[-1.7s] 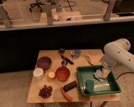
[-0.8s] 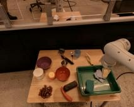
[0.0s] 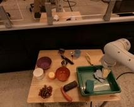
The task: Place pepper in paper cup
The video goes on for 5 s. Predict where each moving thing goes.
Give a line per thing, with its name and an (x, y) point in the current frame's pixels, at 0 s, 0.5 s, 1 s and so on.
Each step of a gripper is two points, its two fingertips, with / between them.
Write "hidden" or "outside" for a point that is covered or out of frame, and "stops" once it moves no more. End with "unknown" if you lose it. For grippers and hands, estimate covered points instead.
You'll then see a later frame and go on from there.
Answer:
robot's right gripper: (103, 77)/(99, 62) (103, 77)/(99, 62) (100, 79)/(95, 64) (88, 84)/(82, 67) (87, 85)/(81, 68) (84, 93)/(77, 76) (77, 100)/(70, 83) (72, 104)/(67, 87) outside/(68, 90) outside/(68, 92) outside/(68, 93)

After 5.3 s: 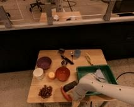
robot's right gripper: outside/(68, 93) outside/(68, 95) (68, 103)/(68, 99) (68, 102)/(68, 99) (71, 104)/(69, 94) (71, 105)/(69, 92) (71, 106)/(69, 93) outside/(67, 94) outside/(67, 96) outside/(67, 96) outside/(67, 95)

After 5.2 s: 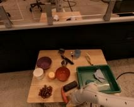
long red pepper: (64, 96) (60, 97) (56, 98) (55, 98) (55, 98) (55, 98) (55, 98) (54, 99) (53, 101) (53, 99) (53, 94)
robot's right gripper: (66, 106)/(67, 94) (66, 104)/(67, 94) (66, 103)/(67, 95) (66, 104)/(67, 94) (65, 106)/(63, 89) (63, 105)/(60, 88) (60, 105)/(56, 88) (59, 102)/(55, 92) (57, 98)/(56, 97) (58, 98)/(57, 97) (58, 92)/(58, 91)

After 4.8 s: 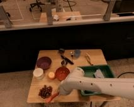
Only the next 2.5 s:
long red pepper: (53, 97) (53, 92) (52, 89) (50, 81) (49, 73) (48, 68)
robot's right gripper: (58, 95)/(58, 94) (58, 90)/(57, 89) (58, 89)/(58, 87) (56, 77)/(56, 76) (53, 68)/(53, 67) (52, 66)/(52, 65)

